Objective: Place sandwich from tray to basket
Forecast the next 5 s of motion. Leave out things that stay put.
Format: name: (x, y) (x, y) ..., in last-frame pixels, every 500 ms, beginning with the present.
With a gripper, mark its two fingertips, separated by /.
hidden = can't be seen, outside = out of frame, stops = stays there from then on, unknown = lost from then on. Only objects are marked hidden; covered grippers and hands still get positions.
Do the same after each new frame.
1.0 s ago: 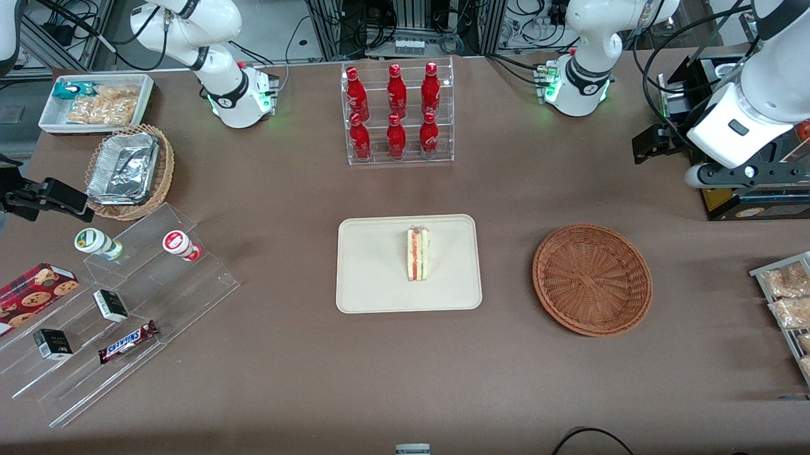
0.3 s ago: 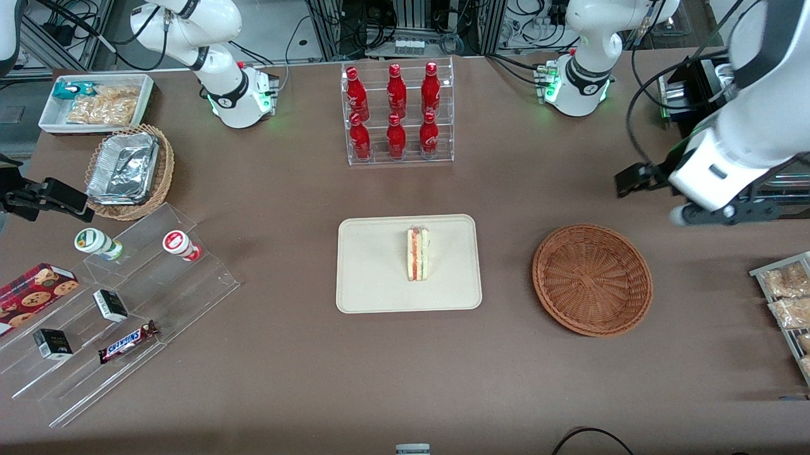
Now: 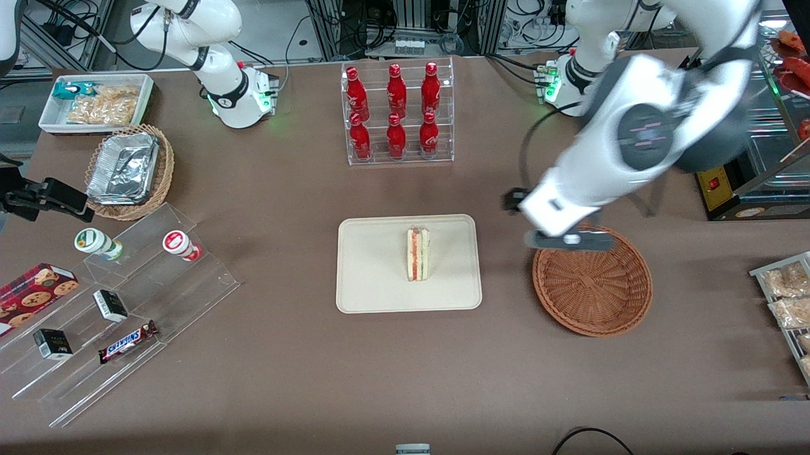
triangular sandwich: (416, 254) (416, 254) (416, 254) (416, 254) (420, 255) (448, 261) (522, 259) (582, 259) (587, 272) stops
gripper: (519, 211)/(564, 212) (416, 215)/(453, 224) (402, 228)/(436, 236) (398, 238)/(431, 240) (404, 241)/(423, 238) (435, 251)/(442, 249) (542, 239)/(548, 235) (584, 254)/(589, 250) (583, 266)/(587, 262) (577, 271)/(595, 259) (601, 257)/(634, 236)

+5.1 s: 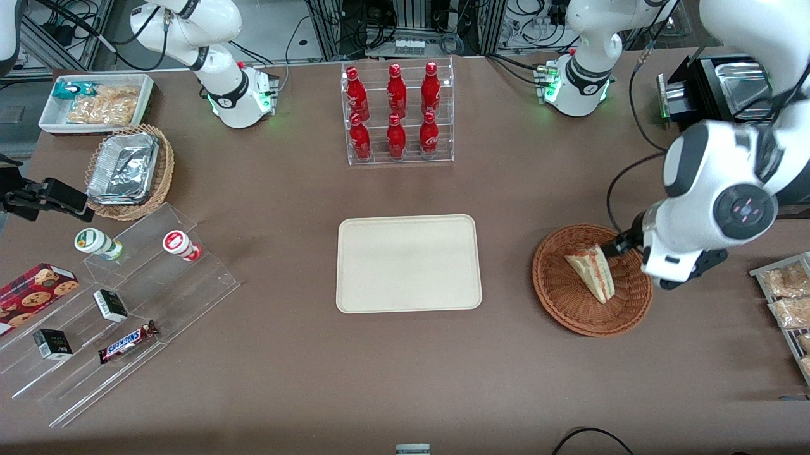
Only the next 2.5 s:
gripper: (608, 246)/(643, 225) (639, 185)/(689, 179) (639, 173)/(689, 168) stops

